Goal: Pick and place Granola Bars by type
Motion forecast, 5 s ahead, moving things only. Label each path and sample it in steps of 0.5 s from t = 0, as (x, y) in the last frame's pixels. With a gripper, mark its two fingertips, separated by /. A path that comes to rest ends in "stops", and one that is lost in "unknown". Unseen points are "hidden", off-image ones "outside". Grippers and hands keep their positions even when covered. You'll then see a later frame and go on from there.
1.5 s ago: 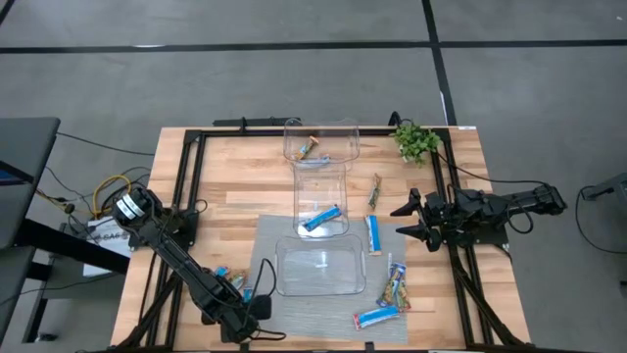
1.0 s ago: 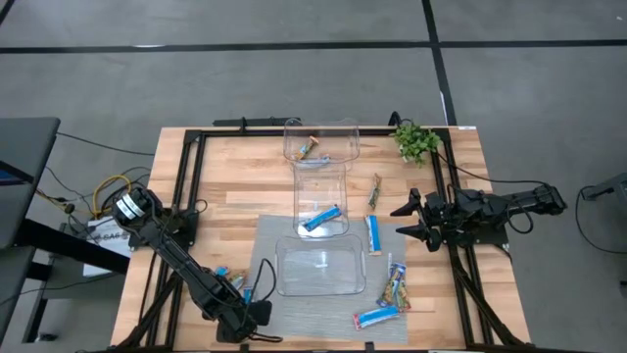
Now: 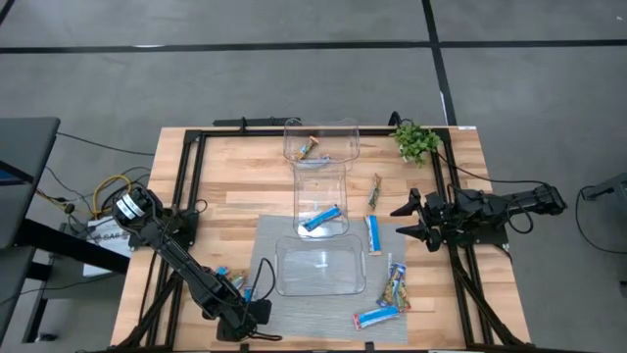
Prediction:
blue granola bar: (243, 310) (253, 325) (263, 340) (281, 326) (303, 293) (317, 254) (319, 204) (320, 193) (320, 207) stops
robot's left gripper: (250, 318)/(244, 318) (249, 318)/(246, 318) (259, 333)/(256, 333) (281, 335)/(278, 338) (293, 319)/(290, 322) (329, 226)/(328, 230) (328, 175)/(328, 179) (321, 195)/(321, 198) (322, 201)/(322, 204) (322, 199)/(323, 208) (330, 173)/(330, 184)

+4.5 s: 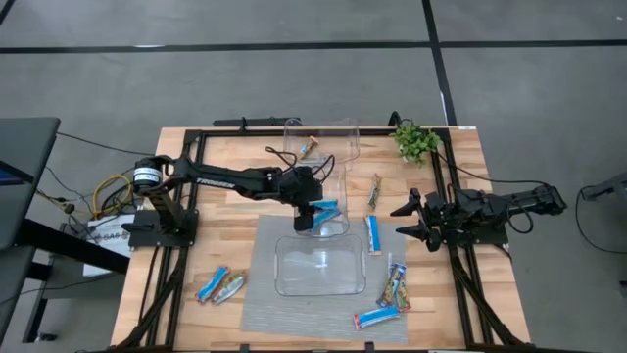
robot's left gripper: (322, 199)/(323, 208) (330, 173)/(330, 184) (318, 207)/(315, 219) (262, 307)/(250, 315) (224, 329)/(210, 335) (217, 298)/(209, 308) (207, 282)/(206, 292) (202, 270)/(204, 279) (199, 272)/(204, 280) (210, 276)/(215, 284) (212, 279)/(218, 286)

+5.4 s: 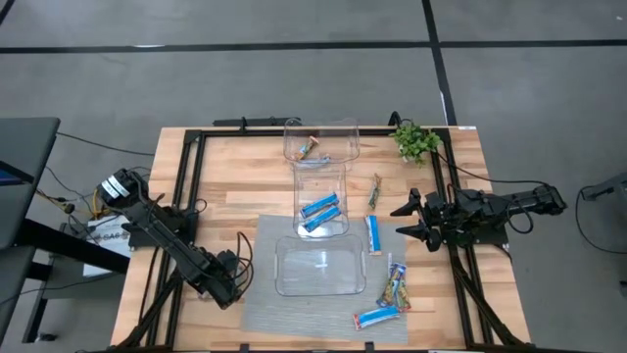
blue granola bar with red ends: (214, 283) (216, 280) (226, 272) (246, 258) (277, 259) (320, 267) (331, 264) (308, 258) (310, 261) (315, 265) (315, 265)
robot's left gripper: (215, 279)/(219, 284) (219, 278)/(221, 280) (234, 271)/(235, 273) (252, 255)/(253, 256) (275, 256)/(275, 258) (325, 263)/(325, 265) (336, 262)/(336, 265) (311, 251)/(311, 254) (309, 252)/(310, 257) (309, 261)/(309, 270) (301, 257)/(301, 266)

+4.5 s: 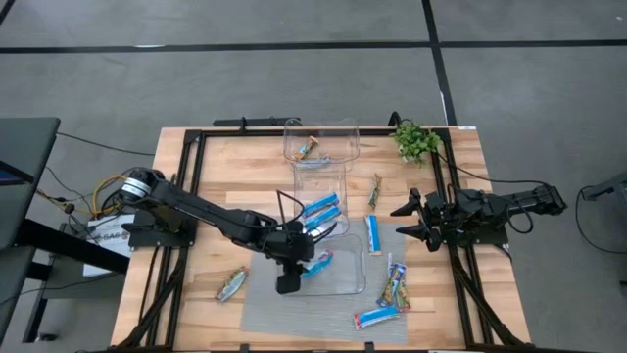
multicolored granola bar: (231, 284) (231, 284) (231, 284) (231, 284) (231, 284) (231, 284) (231, 284) (231, 284) (231, 284) (230, 283) (246, 272)
robot's left gripper: (309, 261)/(309, 270) (301, 257)/(301, 266) (272, 263)/(273, 270) (254, 269)/(255, 275) (238, 273)/(241, 279) (228, 277)/(233, 283) (230, 275)/(235, 281) (230, 272)/(237, 283) (230, 276)/(236, 288) (231, 276)/(235, 282) (253, 279)/(256, 283)

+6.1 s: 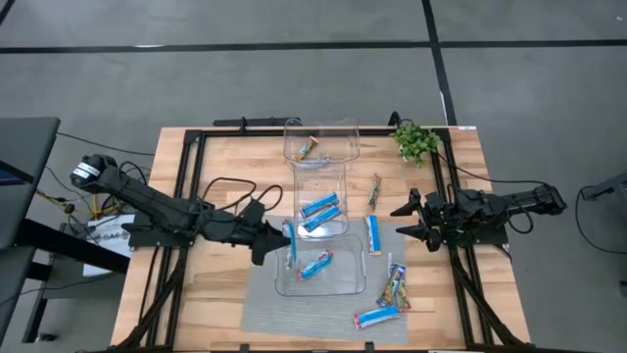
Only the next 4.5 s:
blue granola bar with red ends: (315, 265) (315, 265) (315, 265) (315, 266) (308, 265) (300, 263) stops
multicolored granola bar: (289, 244) (301, 252) (313, 259) (331, 266) (323, 270) (308, 273) stops
robot's left gripper: (292, 237)/(293, 240) (323, 257)/(323, 263) (314, 263)/(314, 268) (313, 260)/(312, 270) (295, 254)/(295, 264) (264, 244)/(262, 253) (262, 231)/(260, 241) (249, 227)/(247, 237) (243, 215)/(241, 225) (244, 209)/(242, 219)

